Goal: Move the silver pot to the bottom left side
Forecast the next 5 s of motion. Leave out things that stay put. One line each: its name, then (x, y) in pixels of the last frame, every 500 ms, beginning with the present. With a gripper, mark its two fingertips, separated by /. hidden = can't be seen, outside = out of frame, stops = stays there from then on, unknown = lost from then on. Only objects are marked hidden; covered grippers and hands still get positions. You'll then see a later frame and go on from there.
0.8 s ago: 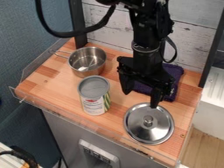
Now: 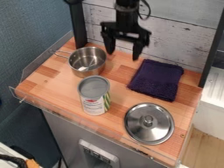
silver pot: (87, 62) (87, 62) (86, 62) (87, 63) (87, 63) (87, 63) (95, 63) (99, 63) (99, 63) (99, 64) (95, 65)
black robot gripper: (110, 54)/(135, 60) (101, 55)/(124, 61) (99, 62)/(118, 67) (101, 65)/(110, 67) (94, 57)/(99, 58) (87, 60)/(101, 60) (88, 64)/(109, 64) (89, 56)/(113, 56) (101, 60)/(125, 61) (107, 69)/(123, 70) (110, 69)/(118, 70)

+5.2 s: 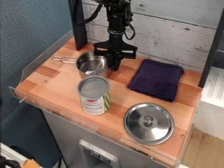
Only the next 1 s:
silver pot: (94, 65) (73, 56) (58, 74)
black robot gripper: (111, 69)/(115, 70) (91, 56)/(96, 57) (75, 74)/(81, 76)

